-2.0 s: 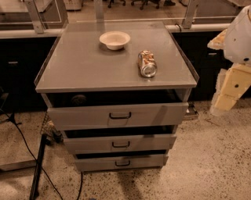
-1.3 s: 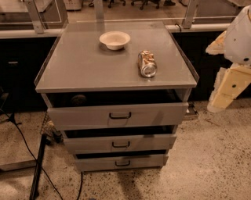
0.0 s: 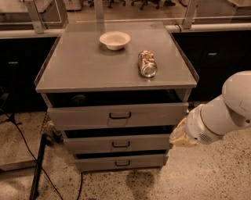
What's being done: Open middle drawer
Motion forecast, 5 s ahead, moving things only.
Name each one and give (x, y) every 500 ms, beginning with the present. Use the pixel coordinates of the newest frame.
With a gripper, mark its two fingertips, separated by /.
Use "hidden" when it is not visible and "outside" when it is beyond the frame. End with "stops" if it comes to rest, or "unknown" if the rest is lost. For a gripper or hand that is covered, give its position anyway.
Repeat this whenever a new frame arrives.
robot gripper: (171, 142)/(170, 139) (169, 145)/(168, 141) (164, 154)/(163, 151) (157, 159)/(157, 156) (150, 167)/(149, 164) (149, 166)/(149, 163) (149, 165)/(148, 162) (147, 165)/(147, 158) (143, 169)/(147, 149) (144, 175)/(150, 141) (144, 175)/(151, 136)

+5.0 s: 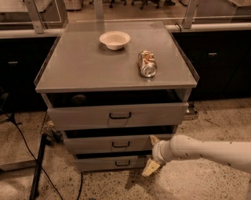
gray drawer with black handle: (120, 142) (120, 142) (120, 142) (120, 142) (120, 142) (120, 142) (120, 142) (120, 144) (120, 146) (121, 149) (121, 151)
robot gripper: (144, 175)/(151, 136) (143, 172)/(149, 133) (142, 168)/(147, 130) (141, 167)/(146, 130) (141, 166)/(145, 129) (141, 166)/(145, 130) (142, 167)/(145, 130) (142, 169)/(145, 132) (144, 171)/(146, 136) (145, 173)/(147, 140) (146, 175)/(148, 143)

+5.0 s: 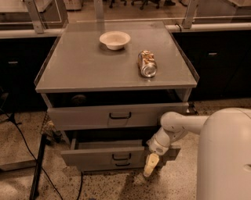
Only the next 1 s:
robot gripper: (146, 175)/(148, 143) (147, 178)/(149, 145) (150, 180)/(151, 149)

